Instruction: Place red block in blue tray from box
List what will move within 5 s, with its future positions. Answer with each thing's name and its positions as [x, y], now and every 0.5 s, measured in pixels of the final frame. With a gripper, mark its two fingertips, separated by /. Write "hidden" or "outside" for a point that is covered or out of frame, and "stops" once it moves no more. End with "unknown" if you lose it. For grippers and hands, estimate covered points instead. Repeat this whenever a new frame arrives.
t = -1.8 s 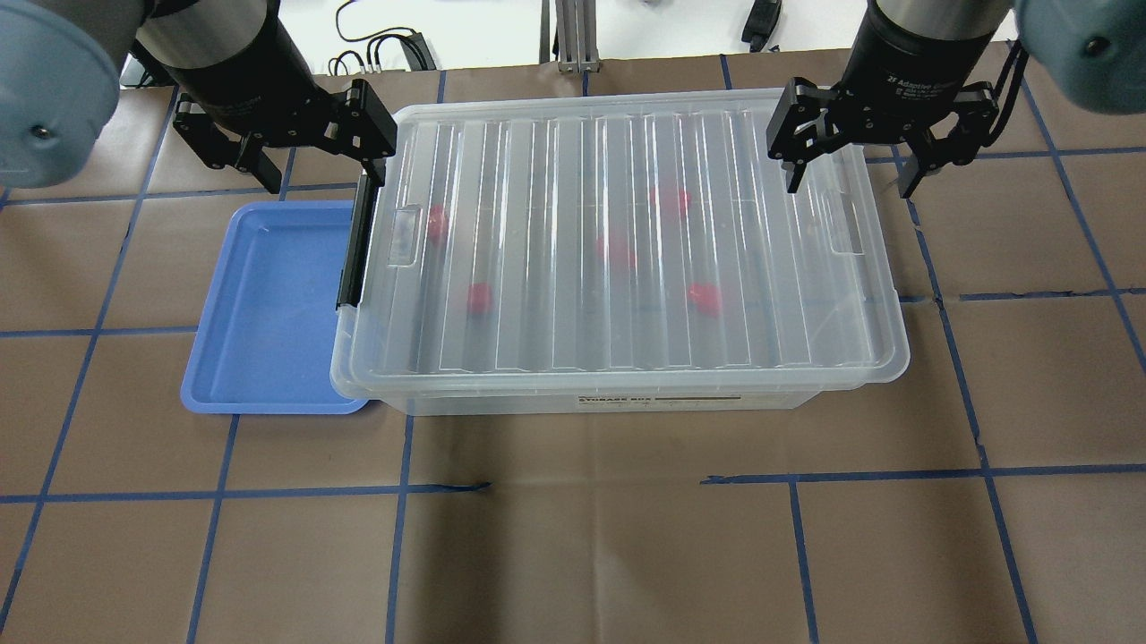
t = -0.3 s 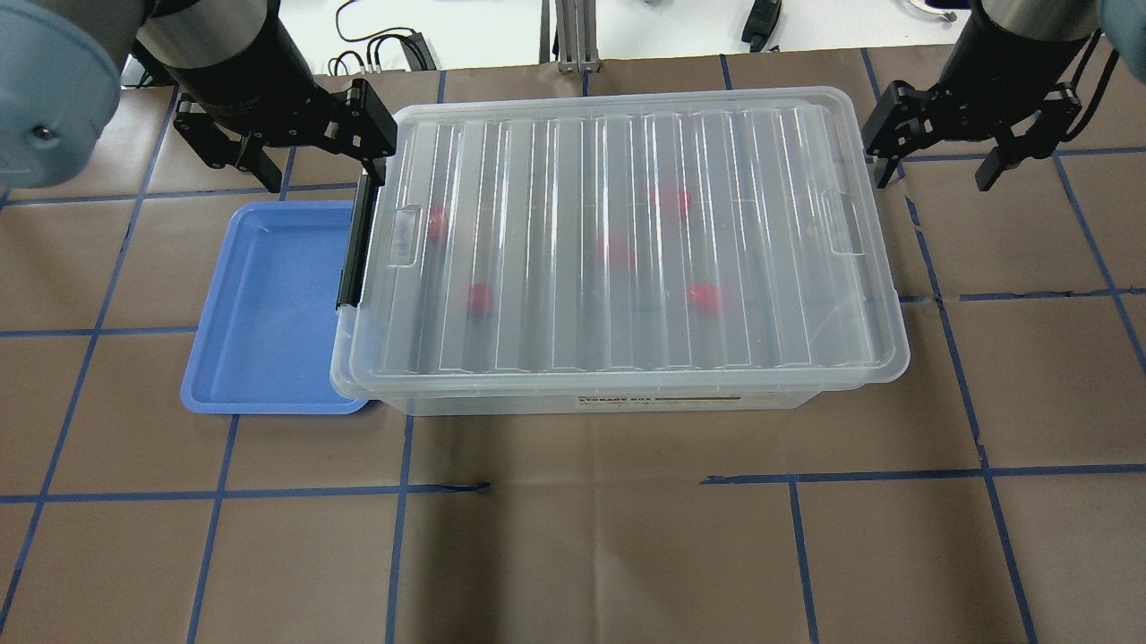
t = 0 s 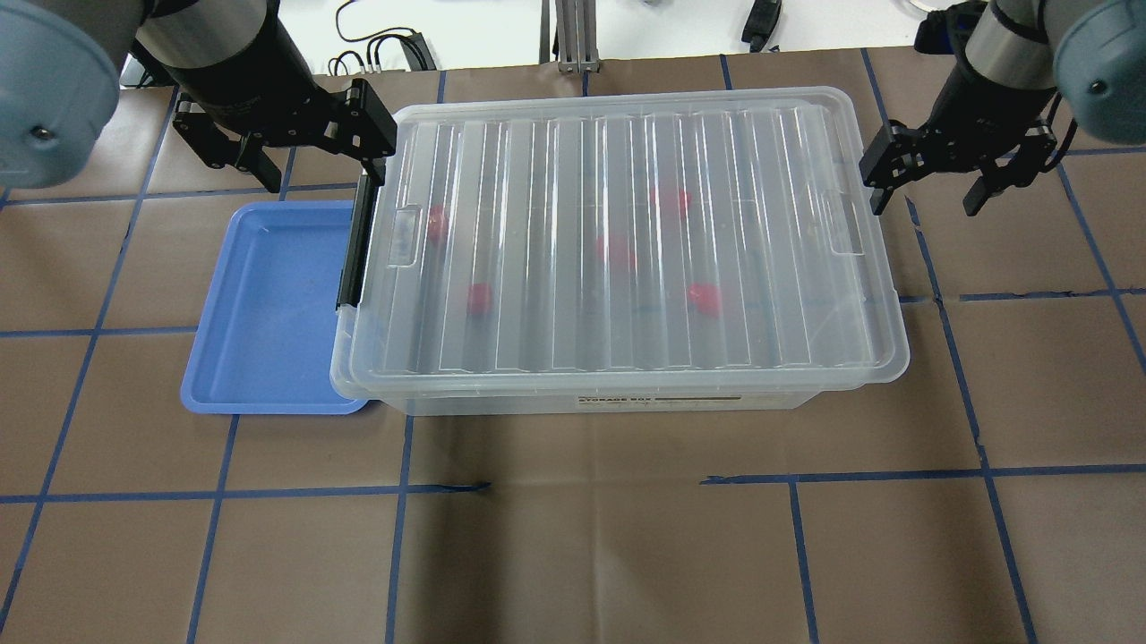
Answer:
clear plastic box lid: [625, 234] [625, 234] [633, 234] [651, 233] [694, 231] [738, 231] [778, 231] [793, 231] stops
robot's left gripper: [283, 184]/[378, 177] [283, 184]/[378, 177] [283, 184]/[378, 177] [282, 184]/[377, 176] [282, 184]/[377, 177] [282, 184]/[377, 177] [284, 185]/[379, 177] [291, 183]/[384, 179] [318, 196]/[396, 221] [357, 231]/[399, 285] [398, 248]/[408, 310]
robot's right gripper: [879, 207]/[965, 209] [860, 248]/[940, 249] [871, 260]/[950, 262] [890, 257]/[969, 257] [929, 250]/[1009, 247] [976, 253]/[1058, 247] [1022, 253]/[1105, 246] [1044, 246]/[1132, 240] [1034, 213]/[1134, 213] [920, 181]/[1028, 190] [809, 199]/[915, 210]

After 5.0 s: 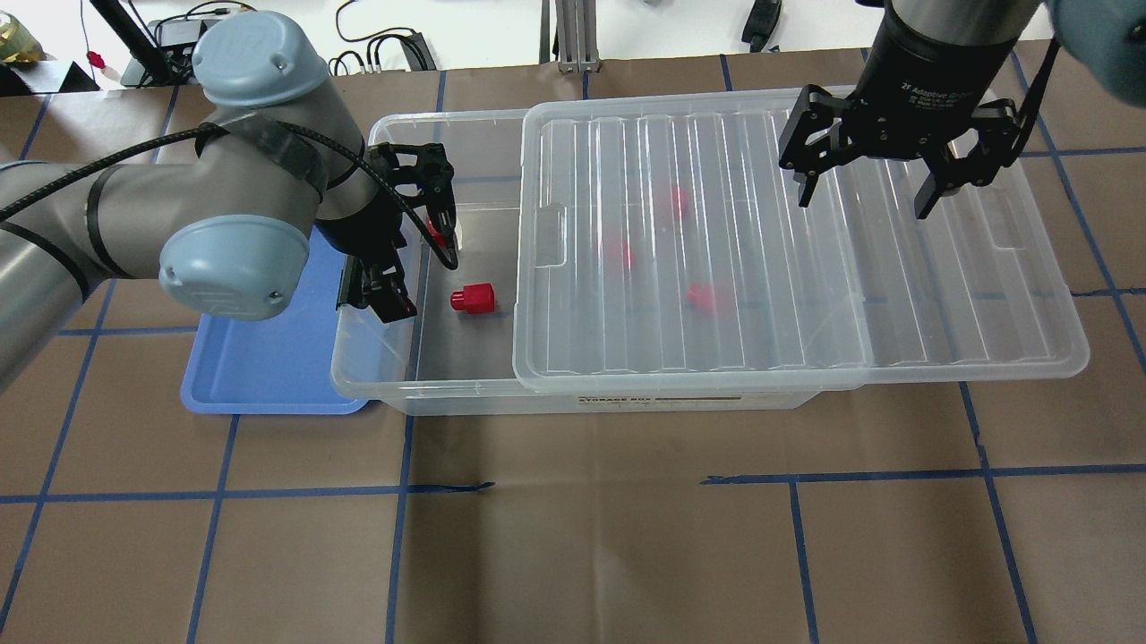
red block: [473, 299] [473, 299] [473, 299] [473, 299] [465, 291] [440, 269] [355, 252] [294, 270] [275, 298] [291, 310] [306, 323]
robot's left gripper: [398, 248]/[408, 310] [440, 248]/[442, 308] [465, 265]/[467, 320] [472, 271]/[474, 323] [472, 286]/[473, 309] [451, 262]/[452, 285] [352, 240]/[352, 265] [266, 252]/[265, 276] [285, 299]/[283, 322] [303, 314]/[300, 336] [308, 305]/[305, 335]
robot's right gripper: [809, 199]/[915, 210] [799, 205]/[904, 216] [798, 206]/[903, 217] [798, 209]/[903, 219] [798, 210]/[903, 220] [799, 210]/[904, 220] [855, 191]/[959, 197] [1019, 183]/[1116, 185] [1107, 222]/outside [1090, 250]/outside [1058, 252]/[1141, 259]

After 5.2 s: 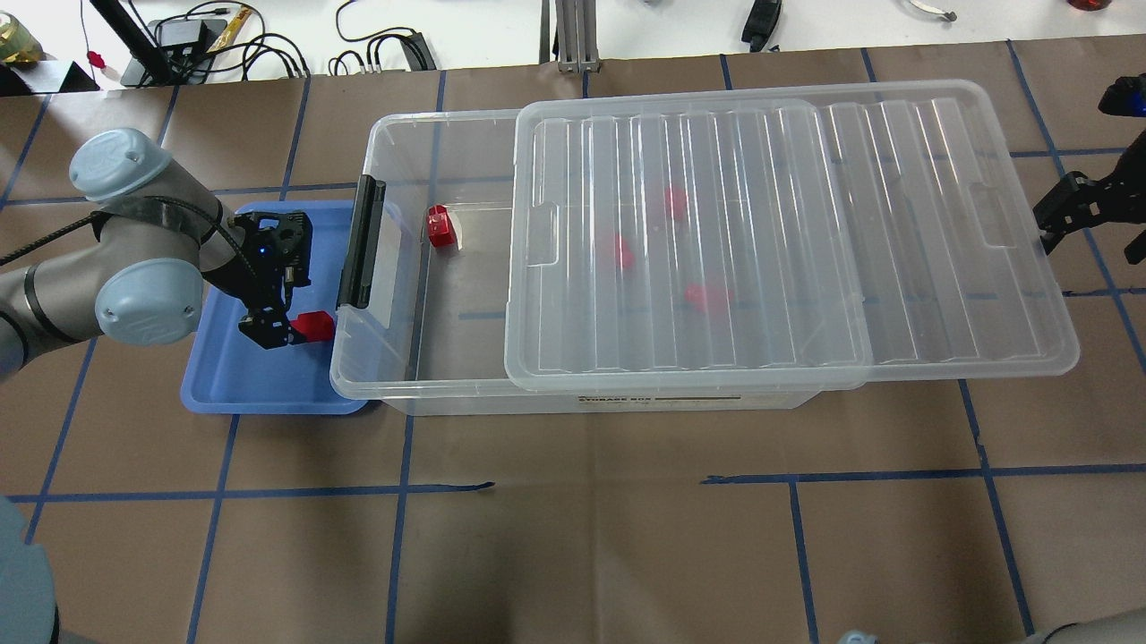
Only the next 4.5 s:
clear plastic box lid: [784, 229] [758, 229] [732, 229] [698, 232] [662, 234] [628, 234] stops
robot's left gripper: [304, 290]/[301, 336] [279, 251]/[277, 308] [242, 230]/[234, 292] [269, 219]/[287, 277] [267, 207]/[333, 240] [263, 208]/[351, 210] stops
robot's right gripper: [1045, 250]/[1129, 257] [1022, 246]/[1104, 255] [988, 248]/[1070, 260] [955, 263]/[1036, 279] [931, 262]/[1011, 278] [894, 261]/[974, 278] [886, 248]/[966, 264] [890, 175]/[979, 184] [821, 153]/[919, 156] [787, 203]/[888, 205]

